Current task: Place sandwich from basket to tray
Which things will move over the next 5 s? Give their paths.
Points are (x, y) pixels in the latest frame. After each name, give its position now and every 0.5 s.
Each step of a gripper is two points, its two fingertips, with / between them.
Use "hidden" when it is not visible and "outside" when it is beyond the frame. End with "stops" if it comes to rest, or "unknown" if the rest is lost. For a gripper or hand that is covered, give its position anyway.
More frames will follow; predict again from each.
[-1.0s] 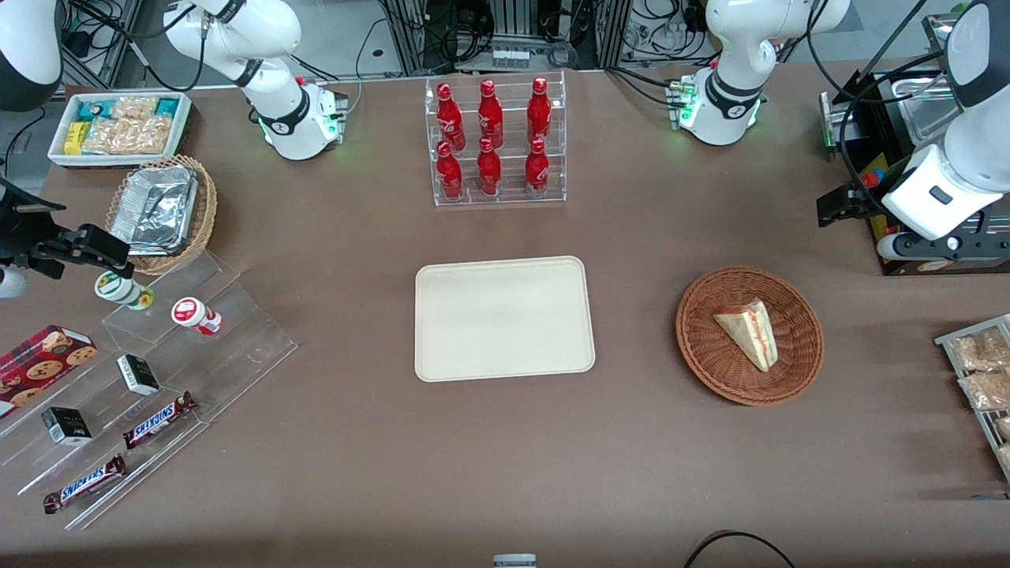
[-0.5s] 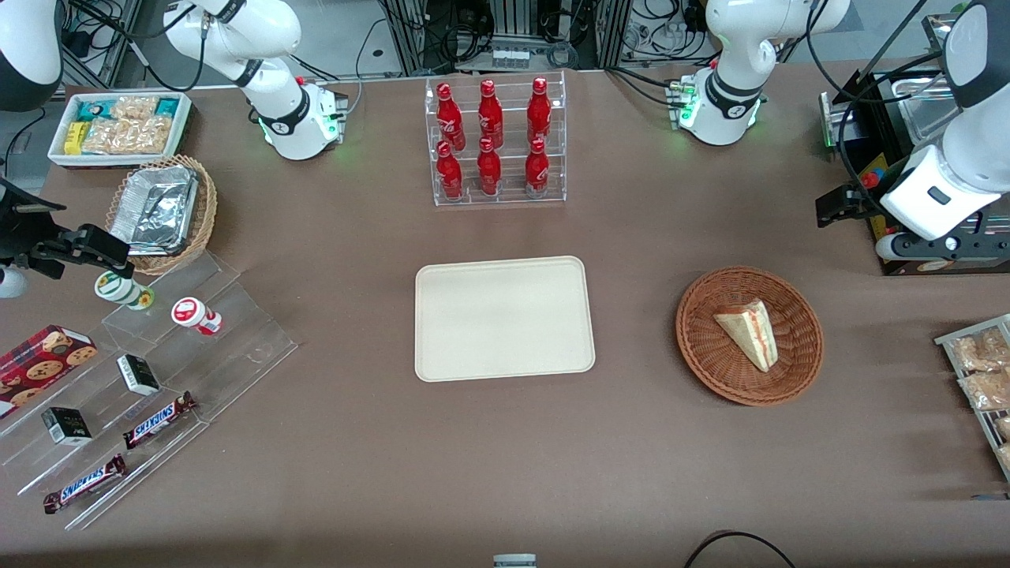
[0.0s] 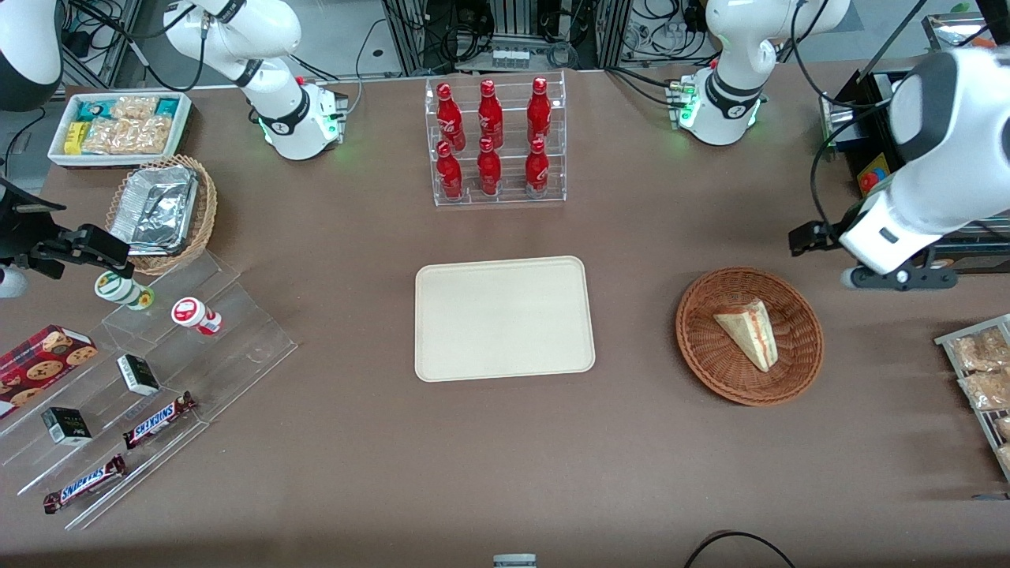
triangular sandwich: (750, 333) (750, 333) (750, 333) (750, 333) (750, 333) (746, 330) (738, 323) (730, 317) (657, 310) (575, 305) (533, 307)
gripper: (796, 251)/(852, 251) (766, 283)/(816, 284) (754, 309)/(800, 305) (741, 322)/(779, 304) (736, 325)/(772, 305) (733, 328)/(767, 308) (742, 324)/(754, 317) (737, 303)/(744, 300) (658, 288)/(666, 286) (568, 283)/(575, 283) (522, 287)/(529, 286)

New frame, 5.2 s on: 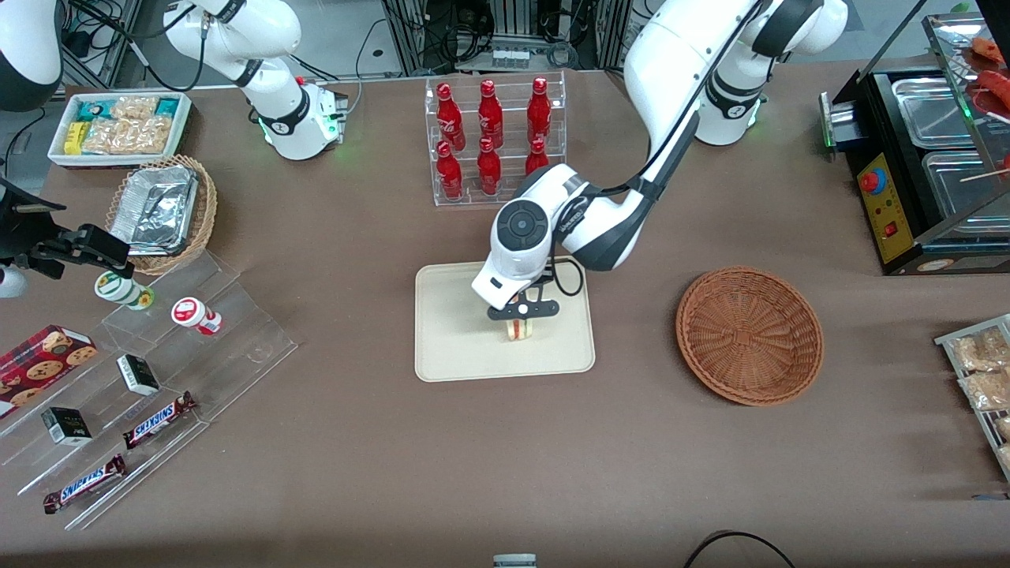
gripper: (513, 288)/(520, 287) (506, 294)/(513, 293) (508, 296)/(515, 295) (501, 297)/(523, 294) (487, 299)/(529, 293) (490, 275)/(537, 269) (546, 269)/(598, 268) (634, 274)/(690, 273) (715, 250)/(774, 251) (765, 230)/(826, 229) (804, 205)/(866, 205)

